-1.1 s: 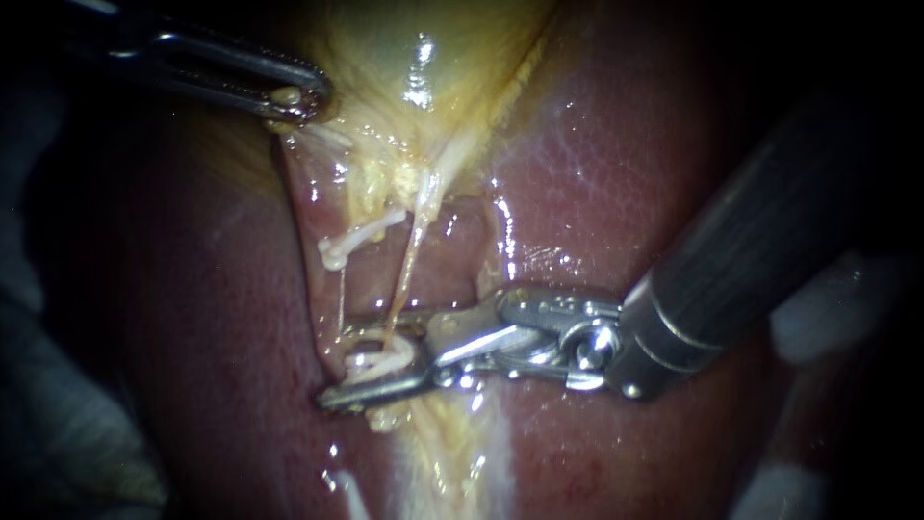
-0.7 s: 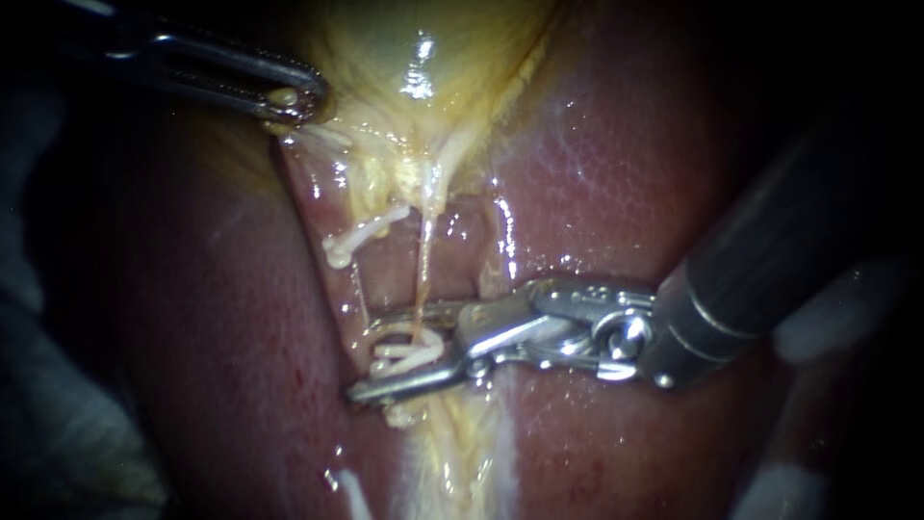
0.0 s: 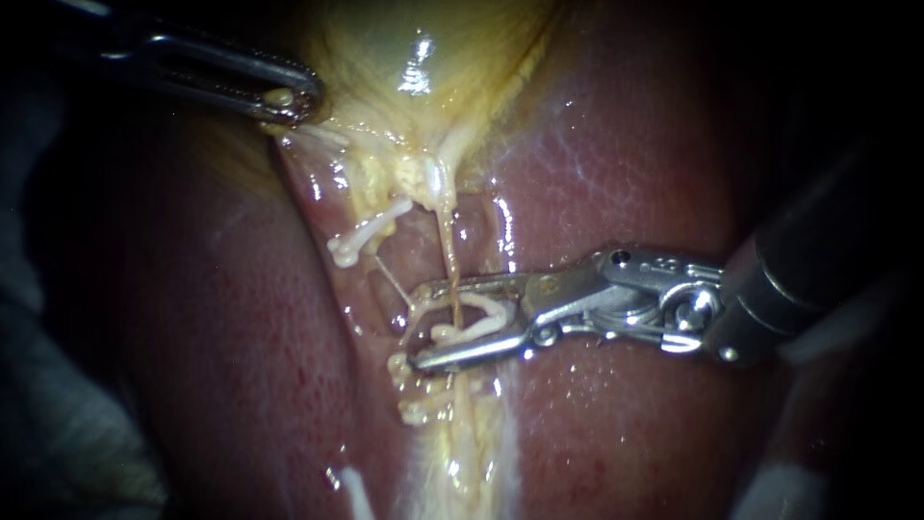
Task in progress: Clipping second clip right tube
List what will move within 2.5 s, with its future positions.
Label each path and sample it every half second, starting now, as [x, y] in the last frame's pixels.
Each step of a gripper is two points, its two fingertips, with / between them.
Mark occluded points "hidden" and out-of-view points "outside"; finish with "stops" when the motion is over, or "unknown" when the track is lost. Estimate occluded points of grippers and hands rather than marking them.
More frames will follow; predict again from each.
white surgical clip: [462, 316] [457, 314] [454, 318] [450, 343] [448, 349] [442, 347]
right gripper: [411, 363]/[419, 293] [407, 358]/[410, 294] [408, 363]/[402, 301] [412, 387]/[395, 328] [413, 390]/[390, 339] [395, 372]/[384, 346]

